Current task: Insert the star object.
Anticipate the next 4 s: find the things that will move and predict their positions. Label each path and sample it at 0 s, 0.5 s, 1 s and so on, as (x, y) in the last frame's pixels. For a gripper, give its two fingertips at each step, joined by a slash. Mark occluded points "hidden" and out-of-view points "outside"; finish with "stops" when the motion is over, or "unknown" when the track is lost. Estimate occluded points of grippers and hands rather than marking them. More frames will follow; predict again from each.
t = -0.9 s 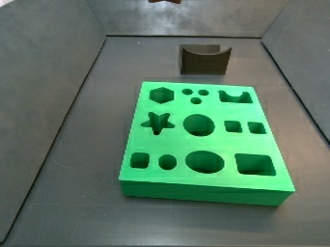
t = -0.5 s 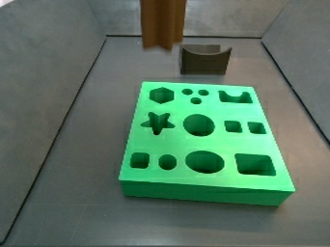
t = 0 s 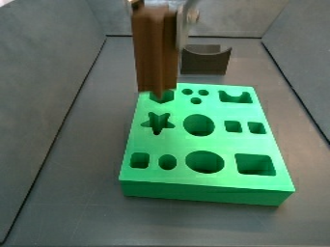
brown star peg: (156, 52) (152, 87) (159, 89) (158, 92) (159, 99) (161, 97) (157, 98) (156, 97) (159, 95)
green shape sorting board: (204, 143) (204, 143) (204, 143) (204, 143) (204, 143) (204, 143) (204, 143) (203, 139) (201, 129)
robot gripper: (136, 41)/(180, 46) (136, 85)/(172, 90) (144, 88)/(179, 92) (143, 90)/(177, 94) (144, 95)/(179, 99) (146, 93)/(180, 97) (143, 94)/(177, 98) (142, 94)/(175, 98) (146, 92)/(176, 96)

